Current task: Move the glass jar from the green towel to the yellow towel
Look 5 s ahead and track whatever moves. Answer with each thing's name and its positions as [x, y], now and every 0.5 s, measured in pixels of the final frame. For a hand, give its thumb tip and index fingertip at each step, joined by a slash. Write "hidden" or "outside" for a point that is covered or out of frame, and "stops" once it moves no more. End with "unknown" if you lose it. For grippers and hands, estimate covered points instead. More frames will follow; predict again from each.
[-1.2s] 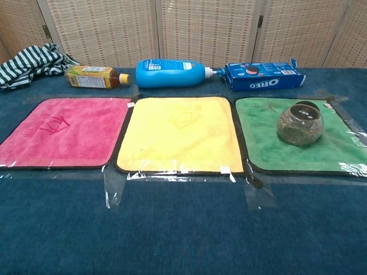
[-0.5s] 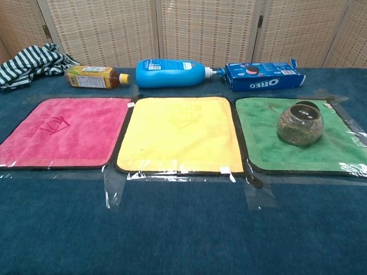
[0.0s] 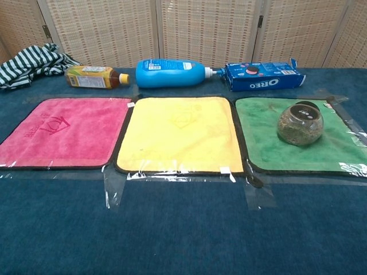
glass jar with black lid: [300, 124] [300, 124] [300, 124] [294, 123] [274, 120] [258, 117] [257, 116] [257, 116] [235, 115] [213, 113] [208, 112]
five-fingered robot hand: outside [366, 109]/[349, 63] [345, 119]/[310, 74] [320, 121]/[286, 79] [291, 128]/[254, 87] [271, 127]/[235, 84] [282, 118]/[247, 74] [290, 115]/[255, 74] [255, 119]/[221, 80] [225, 125]/[191, 86] [228, 119]/[194, 78]

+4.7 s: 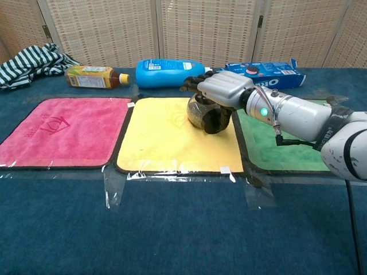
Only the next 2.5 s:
five-fingered robot hand: [216, 128]/[180, 89] [237, 112]/[203, 70] [234, 112]/[201, 70] [214, 120]/[179, 81] [214, 114]/[178, 72] [264, 98]/[225, 41]

